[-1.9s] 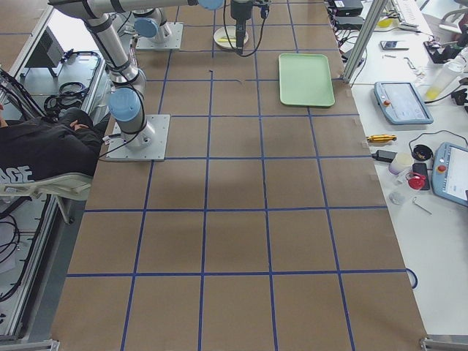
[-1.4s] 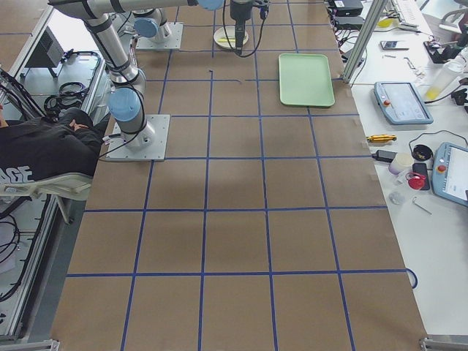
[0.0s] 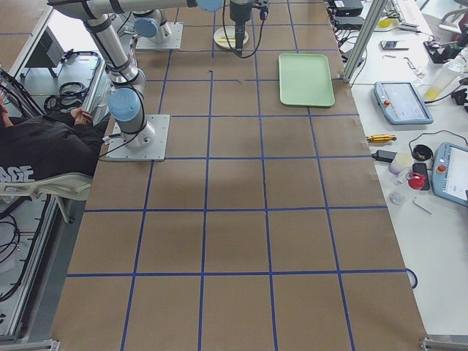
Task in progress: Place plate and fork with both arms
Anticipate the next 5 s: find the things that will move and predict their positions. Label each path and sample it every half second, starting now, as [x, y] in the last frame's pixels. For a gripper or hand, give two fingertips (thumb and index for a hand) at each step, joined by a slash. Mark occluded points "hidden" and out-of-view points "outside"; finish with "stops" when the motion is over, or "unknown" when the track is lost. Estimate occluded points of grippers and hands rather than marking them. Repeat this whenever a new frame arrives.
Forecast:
white round plate: [231, 37] [231, 37] [231, 37] [231, 37] [231, 37] [231, 37] [232, 37] [240, 36] [257, 42] [275, 49] [292, 55]
yellow plastic fork: [230, 39] [230, 39] [230, 39] [230, 39] [230, 39] [230, 39] [232, 39] [240, 40] [257, 46] [274, 52] [291, 59]
pale green spoon: [233, 34] [233, 34] [233, 34] [233, 34] [233, 34] [233, 34] [234, 34] [242, 34] [259, 41] [277, 47] [294, 54]
hand on the right: [75, 113]/[91, 118] [83, 114]/[96, 118] [90, 115]/[102, 118] [94, 116]/[105, 118] outside outside outside outside outside outside [45, 48]/[53, 42]
robot's left gripper: outside outside outside outside/[237, 4] [239, 14]/[239, 22] [232, 22]/[232, 28] [231, 26]/[231, 26] [238, 22]/[238, 22] [250, 22]/[250, 22] [272, 29]/[272, 29] [289, 45]/[289, 45]

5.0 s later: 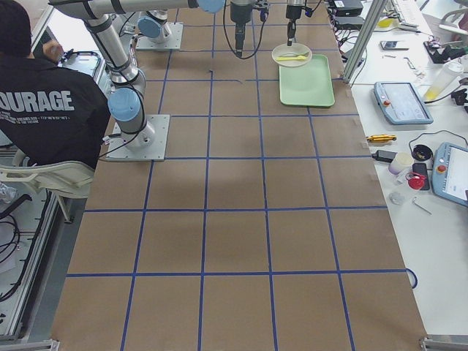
white round plate: [292, 55] [295, 62] [298, 70] [301, 76] stops
yellow plastic fork: [291, 59] [294, 66] [297, 73] [300, 79] stops
pale green spoon: [294, 54] [297, 61] [300, 68] [303, 74] stops
robot's left gripper: [289, 45]/[289, 45] [298, 58]/[298, 58] [298, 63]/[298, 64] [297, 54]/[299, 58] [274, 24]/[277, 31] outside/[256, 4] outside outside outside outside outside/[245, 0]
robot's right gripper: [240, 43]/[239, 57] [240, 43]/[239, 57] [240, 43]/[239, 57] [240, 43]/[239, 56] [240, 43]/[239, 56] [240, 43]/[239, 57] [246, 45]/[245, 59] [270, 52]/[272, 65] [292, 64]/[295, 76] [302, 71]/[305, 82] [301, 73]/[302, 83]

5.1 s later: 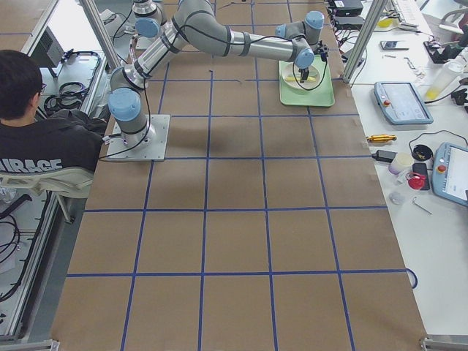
yellow plastic fork: [300, 79] [300, 79] [300, 79] [300, 79] [300, 79] [300, 79] [300, 78] [300, 78] [303, 81] [306, 86] [305, 96]
hand on the right: outside outside outside outside outside outside outside [34, 93]/[42, 89] [25, 92]/[32, 83] [16, 92]/[21, 77] [18, 99]/[22, 78]
robot's right gripper: [300, 72]/[301, 82] [297, 75]/[297, 84] [295, 77]/[296, 86] [295, 80]/[296, 85] [295, 80]/[295, 84] [294, 80]/[294, 85] [294, 80]/[294, 84] [295, 81]/[295, 82] [298, 77]/[298, 78] [300, 89]/[301, 91] [298, 97]/[298, 98]

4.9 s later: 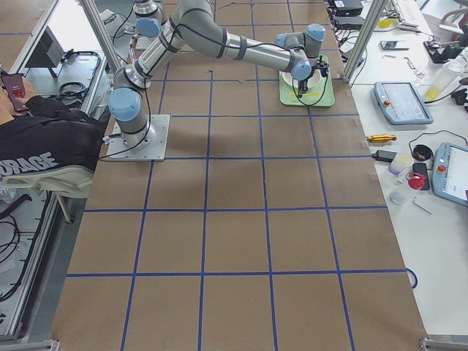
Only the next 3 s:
robot's right gripper: [299, 96]/[299, 97] [297, 95]/[297, 99] [299, 86]/[300, 97] [290, 70]/[290, 82] [263, 56]/[262, 69] [252, 47]/[251, 60] [252, 47]/[250, 60]

